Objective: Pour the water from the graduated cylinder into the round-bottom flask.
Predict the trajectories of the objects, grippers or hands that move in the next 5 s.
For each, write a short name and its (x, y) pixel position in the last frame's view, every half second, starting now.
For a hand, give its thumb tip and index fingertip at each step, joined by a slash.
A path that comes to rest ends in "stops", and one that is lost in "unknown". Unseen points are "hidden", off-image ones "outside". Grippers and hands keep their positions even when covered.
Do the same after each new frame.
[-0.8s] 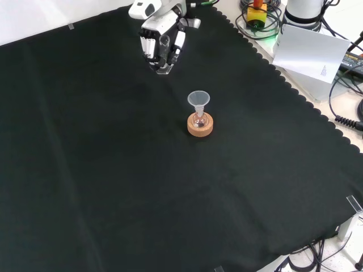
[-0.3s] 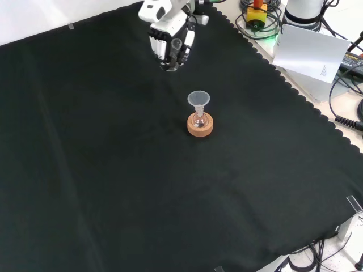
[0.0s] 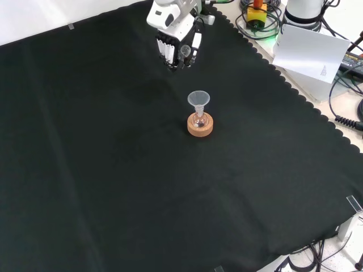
clear graduated cylinder: (180, 57) (185, 60) (187, 63) (189, 66) (190, 69) (190, 71) (192, 72) (193, 73) stops
white five-fingered robot hand: (188, 62)/(174, 66) (192, 64)/(180, 70) (194, 66)/(182, 73) (196, 69)/(184, 76) (197, 71)/(184, 78) (197, 72)/(184, 79) (199, 72)/(186, 79) (200, 72)/(187, 79) stops

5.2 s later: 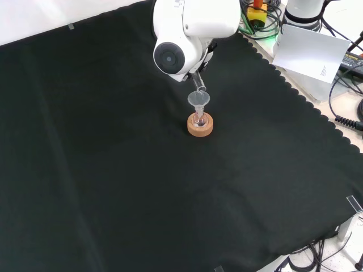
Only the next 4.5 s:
clear graduated cylinder: (195, 73) (194, 73) (194, 73) (195, 73) (195, 71) (196, 71) (195, 70) (190, 64) (185, 58) (182, 54)
white five-fingered robot hand: (201, 70)/(188, 78) (201, 70)/(188, 78) (201, 69)/(188, 77) (201, 69)/(188, 77) (201, 68)/(188, 76) (202, 67)/(189, 75) (202, 67)/(189, 75) (198, 63)/(185, 71) (194, 59)/(181, 66) (191, 57)/(179, 64)

